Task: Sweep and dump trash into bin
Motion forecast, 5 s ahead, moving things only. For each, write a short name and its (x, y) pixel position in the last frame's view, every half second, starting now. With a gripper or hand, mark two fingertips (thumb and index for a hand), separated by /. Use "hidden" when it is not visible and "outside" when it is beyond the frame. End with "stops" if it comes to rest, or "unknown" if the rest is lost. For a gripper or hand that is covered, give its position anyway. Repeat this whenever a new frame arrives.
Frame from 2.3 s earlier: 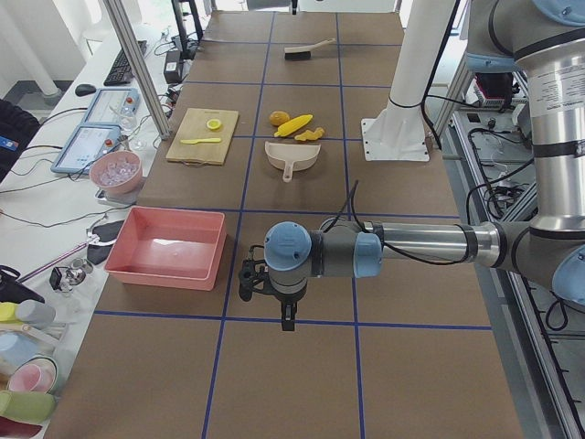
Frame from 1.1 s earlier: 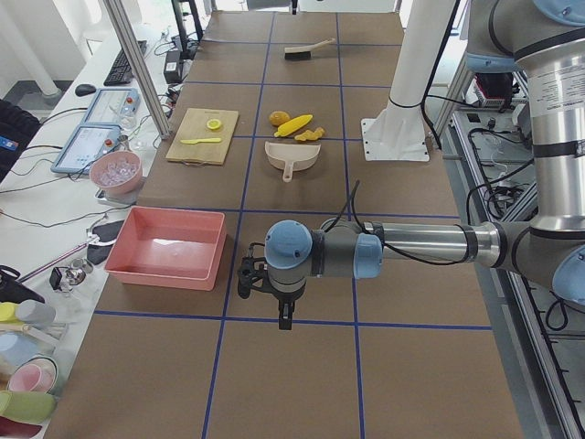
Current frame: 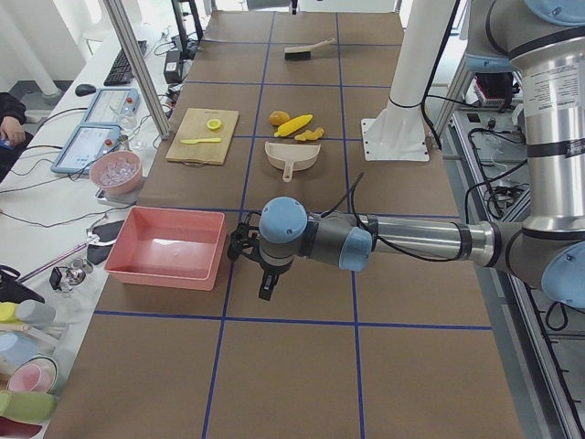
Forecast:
robot's left gripper: (266, 287)/(277, 257) (252, 233)/(270, 210) (246, 184)/(268, 168) (253, 157)/(277, 147) (268, 145)/(292, 140) (270, 140)/(293, 139) (272, 144)/(295, 146) (273, 149)/(297, 150) (273, 150)/(296, 151) (269, 162)/(291, 164) (272, 158)/(294, 156)
robot's right gripper: (294, 12)/(294, 3) (294, 11)/(294, 3) (294, 11)/(293, 3) (297, 21)/(295, 13) (302, 27)/(299, 19) (313, 32)/(310, 24) (319, 38)/(316, 30) (321, 40)/(319, 32) (324, 43)/(322, 35) stops

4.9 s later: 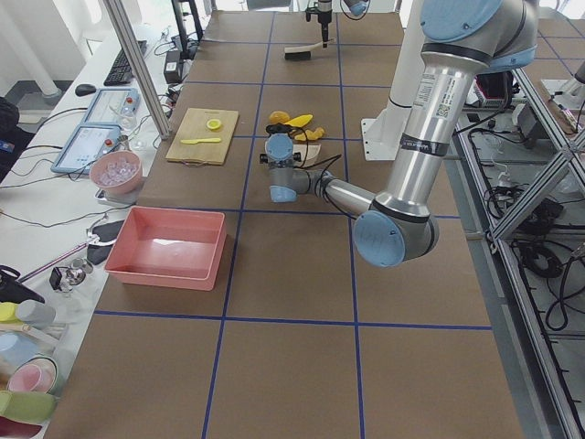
hand brush with black bristles: (304, 50) (305, 50) (305, 50) (305, 53) (303, 65) (301, 78) (302, 89) (306, 99) (308, 108) (310, 116) (309, 121)
robot's left gripper: (271, 158)/(293, 157) (274, 161)/(296, 159) (277, 167)/(299, 165) (280, 168)/(302, 166) stops
robot's right gripper: (326, 45)/(325, 37) (328, 46)/(326, 39) (329, 45)/(328, 42) (330, 44)/(330, 42) (328, 52)/(327, 50) (327, 69)/(327, 67) (332, 84)/(331, 81) (335, 90)/(334, 87) (341, 100)/(339, 97) (341, 108)/(339, 104) (340, 113)/(339, 109)

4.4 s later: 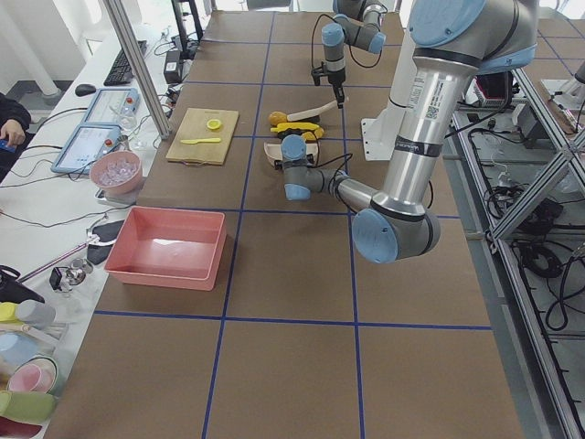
hand brush with black bristles: (310, 114) (310, 120) (309, 125) (308, 129) (305, 129) (297, 122) (288, 111) (278, 99) (278, 100) (284, 108) (289, 116)
yellow corn cob: (296, 127) (296, 134) (297, 140) (297, 146) stops
bystander's hand: (3, 137)/(11, 145) (3, 137)/(12, 145) (4, 136)/(13, 144) (5, 135)/(14, 144) (5, 135)/(14, 144) (9, 137)/(16, 145) (16, 139)/(19, 147) (23, 142)/(22, 148) stops
robot's right gripper: (341, 106)/(340, 103) (340, 111)/(339, 108) (340, 118)/(339, 115) (340, 122)/(339, 119) (335, 122)/(334, 119) (323, 111)/(322, 108) (308, 93)/(307, 89) (300, 83)/(300, 80) (309, 94)/(308, 90) (317, 101)/(316, 98) (321, 107)/(320, 104)

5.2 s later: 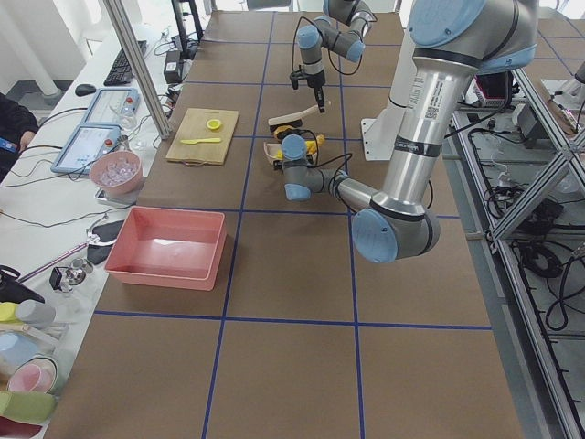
beige dustpan: (292, 156) (292, 156) (292, 156) (291, 156) (291, 155) (290, 154) (289, 153) (289, 152) (288, 145) (284, 138) (269, 128)
hand brush with black bristles: (292, 119) (290, 125) (289, 132) (285, 124) (279, 104) (272, 84) (268, 66) (269, 52) (280, 48) (290, 46) (294, 52)
yellow corn cob: (294, 149) (295, 149) (295, 150) (295, 150) (294, 149) (294, 148) (293, 147) (293, 144) (292, 138) (288, 130) (274, 122)
tan ginger root: (312, 145) (312, 145) (312, 145) (311, 144) (310, 143) (309, 142) (308, 141) (307, 140) (307, 134) (303, 127) (288, 116)
brown potato: (282, 131) (281, 138) (279, 145) (278, 148) (276, 147) (275, 147) (274, 146) (273, 144) (273, 137) (270, 129) (259, 117)
robot's left gripper: (282, 167)/(303, 163) (282, 168)/(303, 164) (282, 168)/(303, 164) (282, 167)/(303, 164) (282, 167)/(303, 164) (284, 166)/(302, 163) (289, 164)/(297, 163) (289, 163)/(297, 162) (289, 161)/(297, 160) (288, 148)/(296, 147) (273, 137)/(281, 137)
robot's right gripper: (323, 110)/(322, 107) (321, 122)/(321, 118) (321, 127)/(321, 124) (322, 128)/(321, 124) (314, 113)/(313, 109) (306, 82)/(305, 78) (296, 57)/(295, 54) (296, 43)/(296, 40) (308, 34)/(308, 32) (317, 42)/(317, 40) (322, 48)/(322, 46)

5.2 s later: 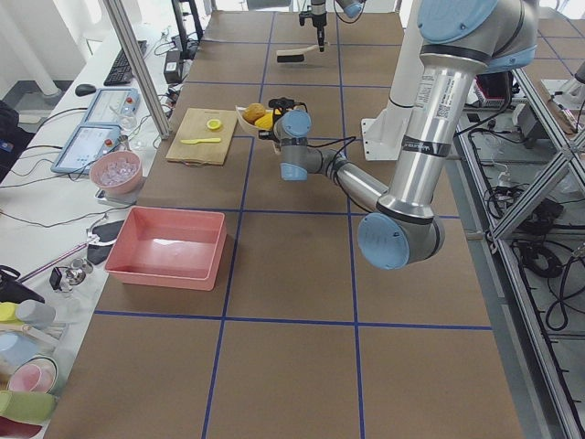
beige dustpan: (263, 124) (231, 132) (205, 136) (187, 144) (175, 159) (182, 181) (188, 181) (193, 175) (195, 165) (197, 153) (199, 143)
yellow corn cob: (268, 118) (238, 122) (210, 123) (188, 133) (172, 151) (176, 195) (179, 216) (181, 231) stops
tan ginger root: (282, 112) (251, 113) (221, 111) (200, 123) (189, 148) (192, 179) (184, 212) (173, 245) (173, 250) stops
brown potato: (254, 112) (222, 123) (193, 129) (177, 147) (170, 177) (184, 212) (190, 240) (193, 268) (193, 271) stops
robot's left gripper: (262, 137)/(270, 136) (246, 142)/(253, 139) (222, 145)/(229, 140) (210, 152)/(215, 144) (205, 162)/(206, 152) (214, 177)/(210, 167) (222, 171)/(215, 163) (222, 155)/(214, 149) (220, 158)/(213, 150) (225, 156)/(222, 146) (229, 155)/(231, 145)
robot's right gripper: (323, 50)/(323, 47) (325, 52)/(325, 49) (326, 52)/(326, 50) (327, 53)/(327, 51) (328, 54)/(327, 48) (327, 52)/(326, 44) (317, 39)/(316, 30) (308, 23)/(309, 14) (310, 10)/(310, 1) (307, 8)/(308, 0) (304, 7)/outside

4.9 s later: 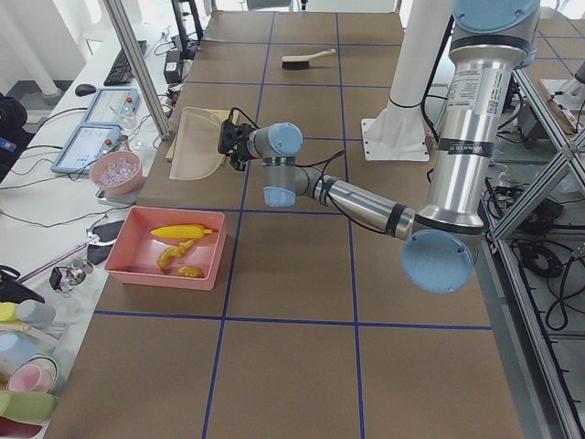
beige dustpan: (198, 144) (204, 138) (219, 132) (249, 137) (282, 145) (289, 147) stops
robot's left gripper: (228, 155)/(230, 144) (230, 153)/(236, 146) (237, 148)/(245, 145) (257, 150)/(266, 148) (288, 156)/(297, 155) (296, 162)/(304, 162) (289, 161)/(297, 162) (285, 157)/(293, 158) (282, 160)/(291, 160) stops

